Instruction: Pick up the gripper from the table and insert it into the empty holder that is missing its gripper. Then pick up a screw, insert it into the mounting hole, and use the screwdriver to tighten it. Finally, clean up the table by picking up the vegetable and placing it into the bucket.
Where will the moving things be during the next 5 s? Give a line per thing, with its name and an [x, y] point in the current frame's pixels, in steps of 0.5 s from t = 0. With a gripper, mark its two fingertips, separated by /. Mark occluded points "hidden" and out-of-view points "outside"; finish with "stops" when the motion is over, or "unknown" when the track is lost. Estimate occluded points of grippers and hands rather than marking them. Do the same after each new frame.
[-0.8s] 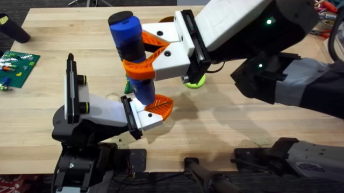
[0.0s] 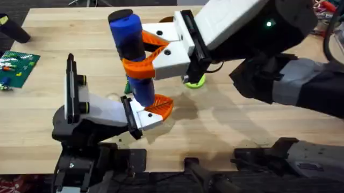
blue and black electric screwdriver: [133, 57] [131, 53] [129, 50] [128, 49] [128, 50] [128, 50] [128, 50] [127, 51] [127, 52] stops
right gripper: [123, 63]/[126, 38] [121, 59]/[124, 33] [118, 55]/[122, 29] [118, 55]/[121, 28] [118, 55]/[121, 29] [118, 55]/[121, 29] [117, 55]/[121, 29] [117, 56]/[120, 30] stops

